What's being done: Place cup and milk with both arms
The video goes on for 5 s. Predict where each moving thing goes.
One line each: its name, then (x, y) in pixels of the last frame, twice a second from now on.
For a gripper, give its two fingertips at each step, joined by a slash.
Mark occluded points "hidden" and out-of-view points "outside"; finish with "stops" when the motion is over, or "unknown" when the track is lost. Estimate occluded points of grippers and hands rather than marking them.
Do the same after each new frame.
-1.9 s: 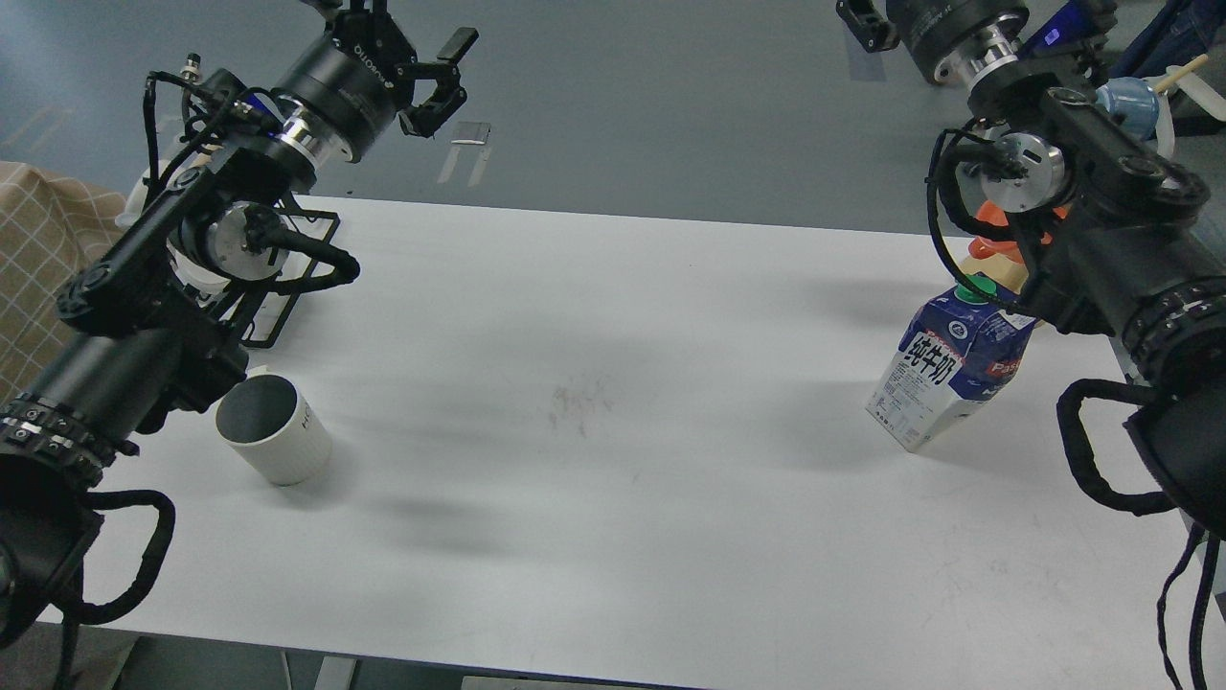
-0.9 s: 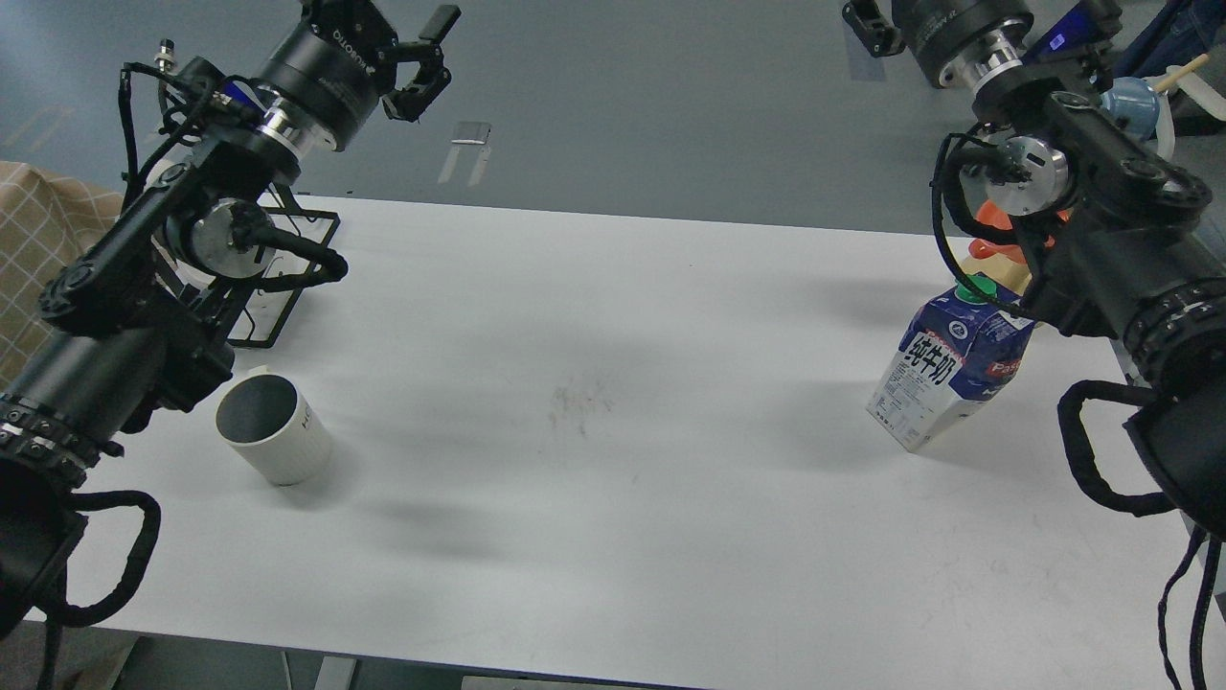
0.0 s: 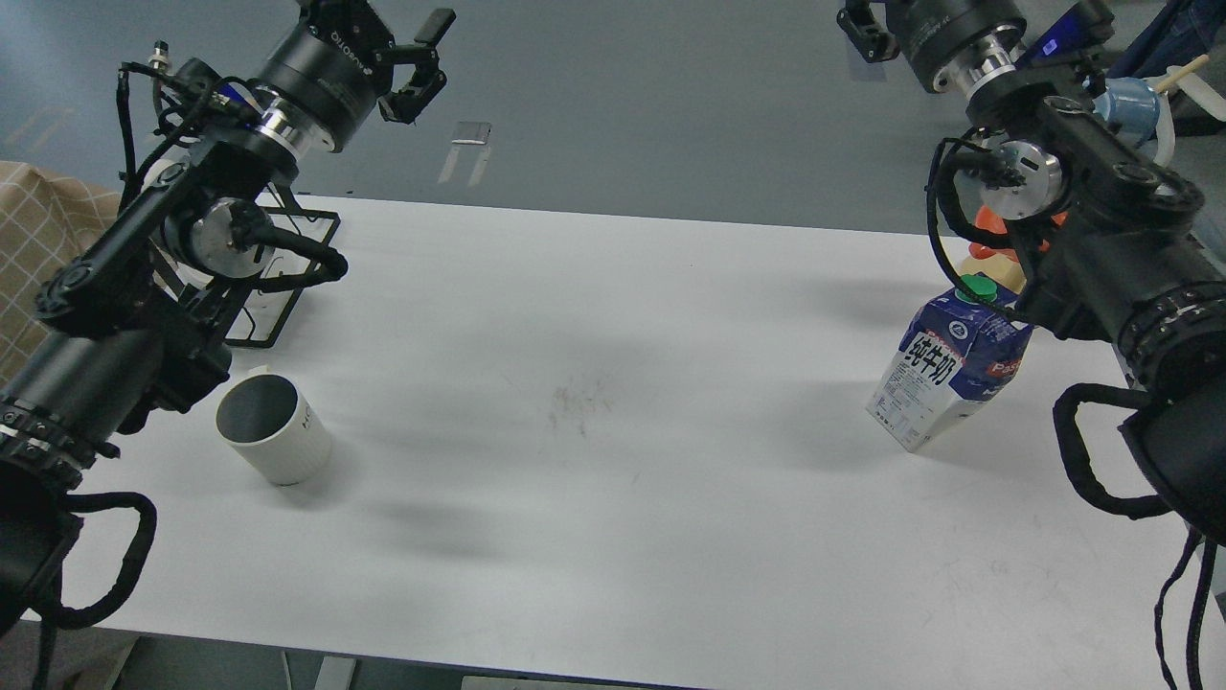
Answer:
robot's left gripper: outside/(447, 13) outside/(456, 40) outside/(462, 59) (409, 66)/(394, 130) (377, 282)/(320, 278) (286, 350)/(220, 321) (261, 373)/(193, 358) (275, 393)/(209, 385) (271, 405)/(205, 399) (246, 416)/(246, 416) (241, 410)/(241, 410)
robot's right gripper: outside outside outside outside outside outside/(874, 10) outside/(874, 8) outside/(903, 3) outside/(913, 8) outside/(919, 21) outside/(918, 33)

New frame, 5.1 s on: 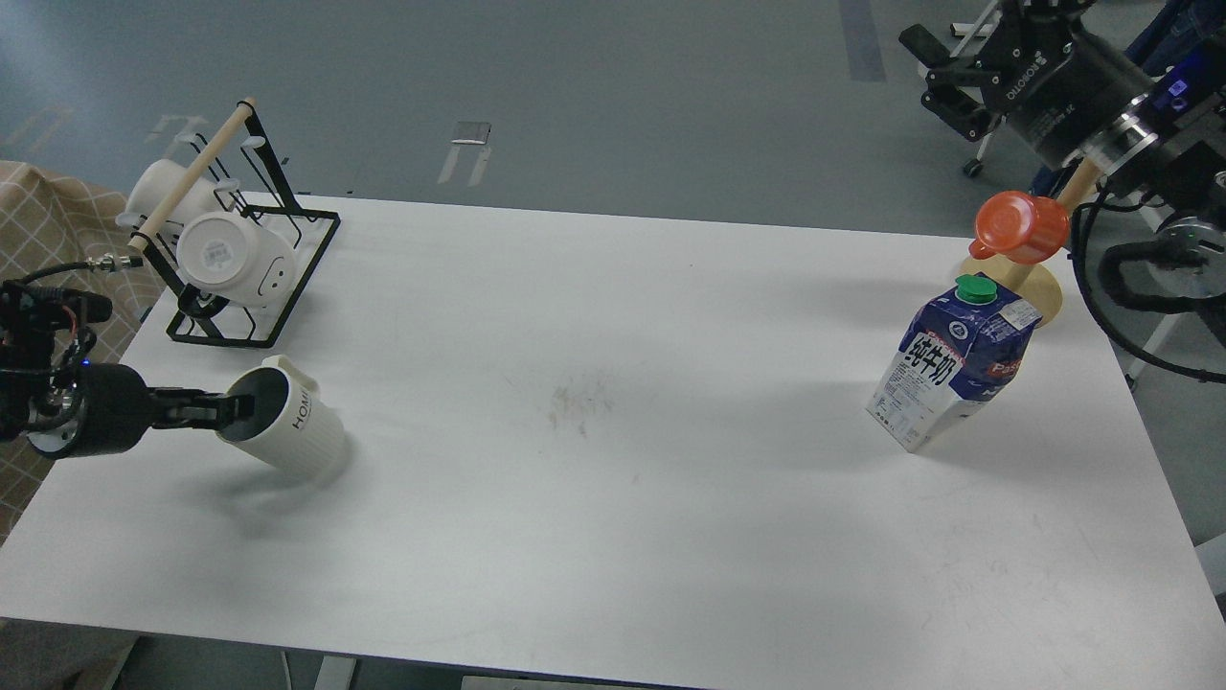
white mug with dark interior: (284, 420) (433, 351) (582, 311) (624, 374) (617, 376) (599, 386) (594, 387) stops
robot's left gripper: (250, 404)/(250, 404) (405, 325)/(405, 325) (558, 289)/(558, 289) (605, 353)/(605, 353) (593, 353)/(593, 353) (571, 369)/(571, 369) (589, 390)/(534, 353) (590, 345)/(528, 311) (565, 109)/(497, 127) outside/(552, 64) outside
robot's right gripper: outside/(918, 33) outside outside outside outside outside outside outside outside outside/(1159, 11) (1216, 166)/outside

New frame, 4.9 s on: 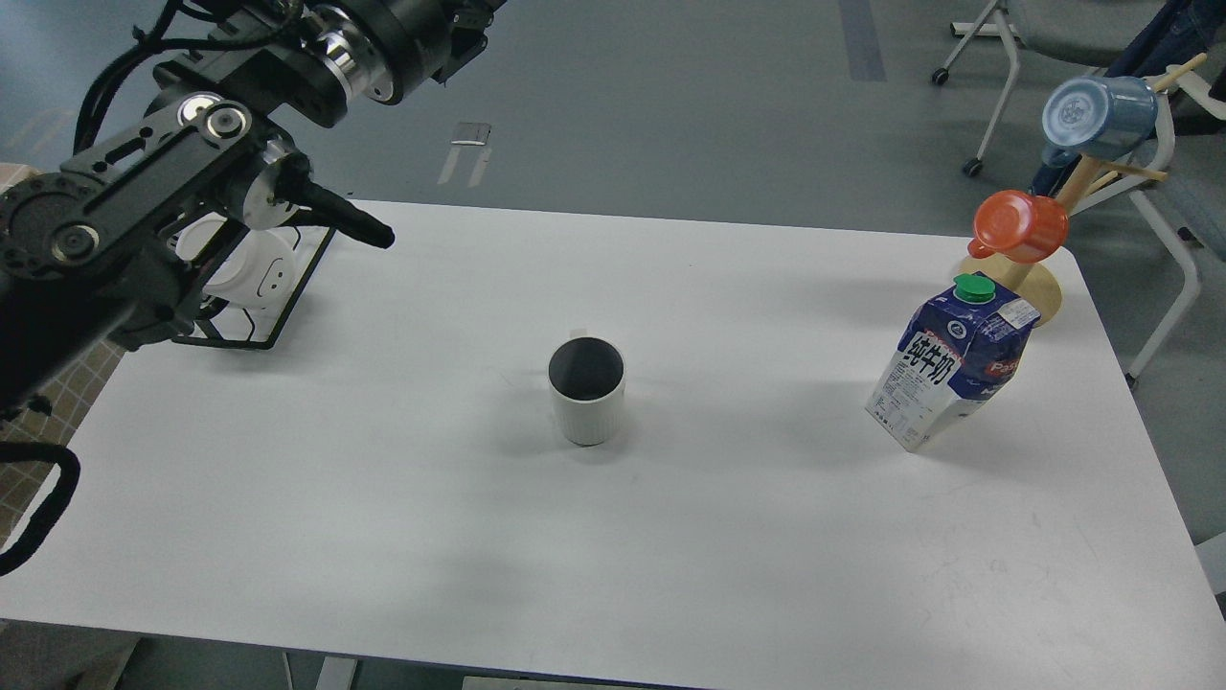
blue and white milk carton: (952, 364) (952, 364) (952, 364) (952, 364) (952, 364) (949, 357) (888, 299) (776, 309) (703, 321) (681, 331) (675, 336)
robot's left gripper: outside outside outside outside/(538, 5) outside/(539, 4) outside/(542, 7) outside/(546, 27) stops
robot's right gripper: outside (1135, 342)/(1215, 299) (1024, 407)/(1085, 358) (971, 398)/(1029, 354) (931, 385)/(969, 360) (956, 358)/(956, 358) (905, 291)/(905, 291) (781, 310)/(781, 310) (707, 320)/(708, 319) (676, 343)/(702, 317) (677, 358)/(722, 312)

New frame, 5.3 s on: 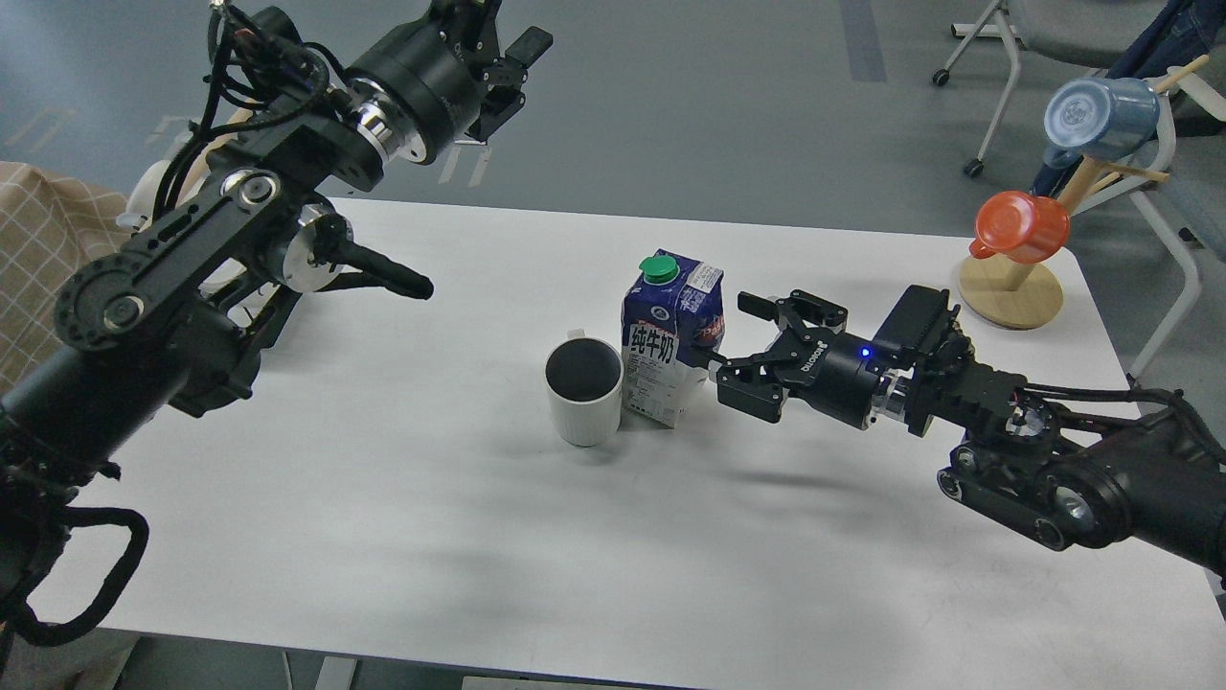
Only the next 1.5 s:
robot's left gripper: outside/(543, 30) outside/(543, 42) outside/(533, 26) outside/(450, 1)
robot's right gripper: (695, 357)/(740, 311) (789, 387)/(830, 336) (993, 10)/(1034, 13) outside

